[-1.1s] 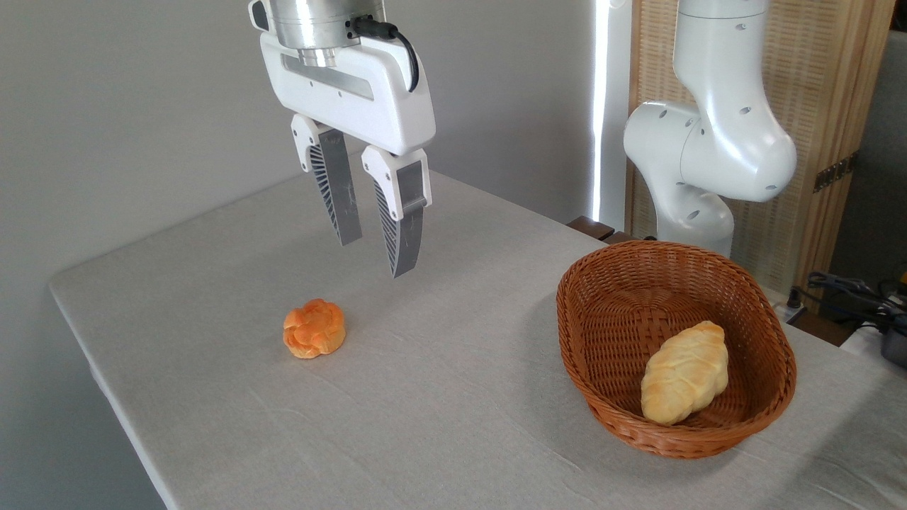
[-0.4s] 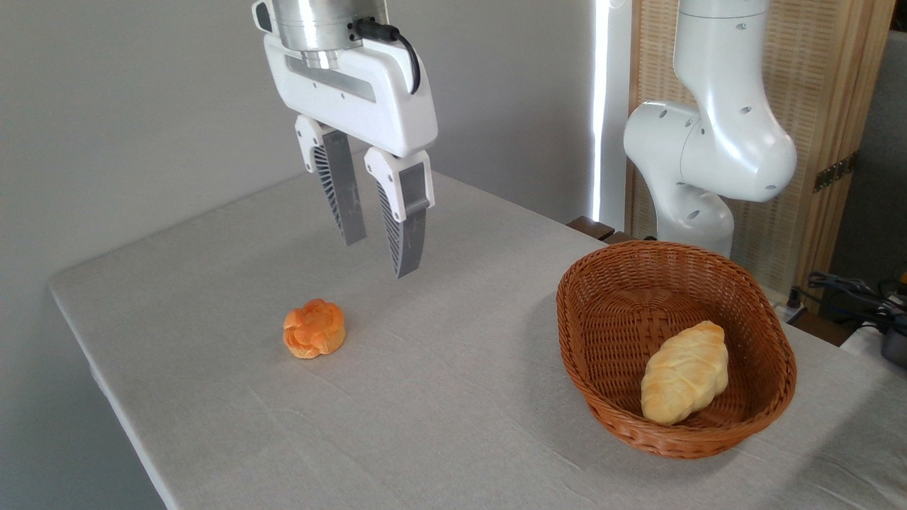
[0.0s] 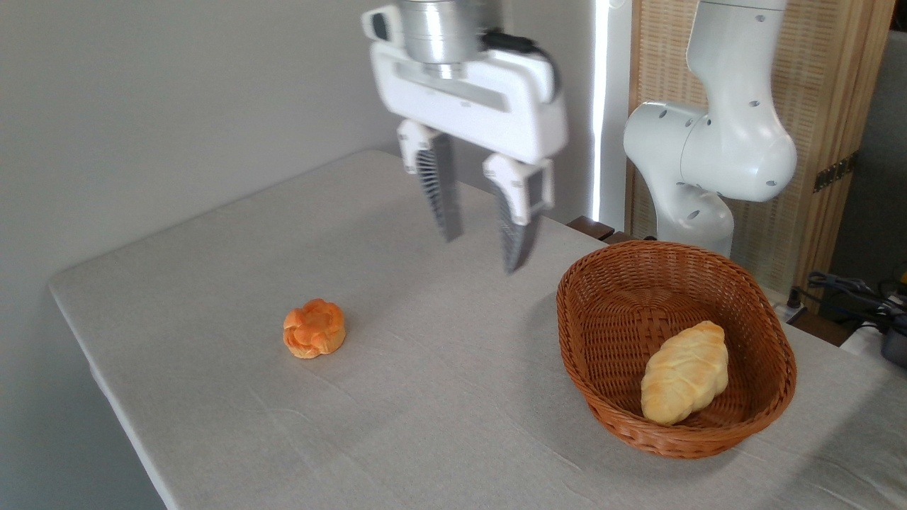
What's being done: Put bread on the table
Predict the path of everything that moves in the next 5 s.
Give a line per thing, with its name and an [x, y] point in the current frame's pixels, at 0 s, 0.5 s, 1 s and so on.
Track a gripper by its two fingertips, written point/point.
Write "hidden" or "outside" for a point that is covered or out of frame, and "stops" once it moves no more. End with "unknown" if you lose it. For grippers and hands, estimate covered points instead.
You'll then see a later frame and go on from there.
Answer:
long pale braided bread: [685, 373] [685, 373] [685, 373] [685, 373] [685, 373] [683, 374] [682, 375] [678, 368] [637, 332] [507, 291] [313, 268]
white gripper with grey fingers: [453, 238]/[512, 271] [597, 272]/[662, 312] [655, 327]/[724, 367] [657, 338]/[723, 380] [658, 350]/[723, 392] [655, 368]/[713, 408] [660, 368]/[707, 405] [667, 366]/[689, 382] [628, 326]/[649, 340] [500, 286]/[517, 298] [312, 266]/[323, 279]

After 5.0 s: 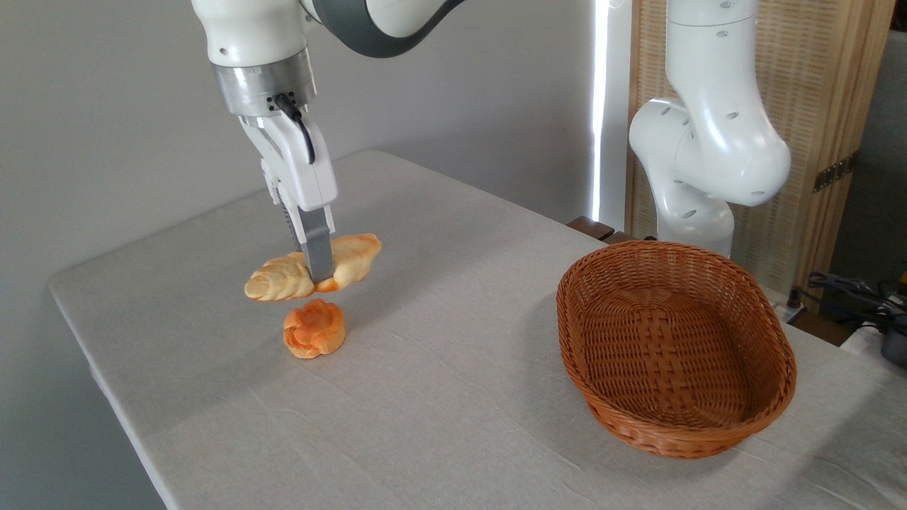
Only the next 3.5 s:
long pale braided bread: [313, 268] [305, 280] [309, 355] [335, 377] stops
white gripper with grey fingers: [312, 266]/[323, 279] [303, 258]/[319, 276] [296, 249]/[323, 285] [288, 246]/[321, 283] [289, 237]/[330, 273] [317, 219]/[363, 255] [325, 223]/[370, 257] [332, 228]/[376, 262]

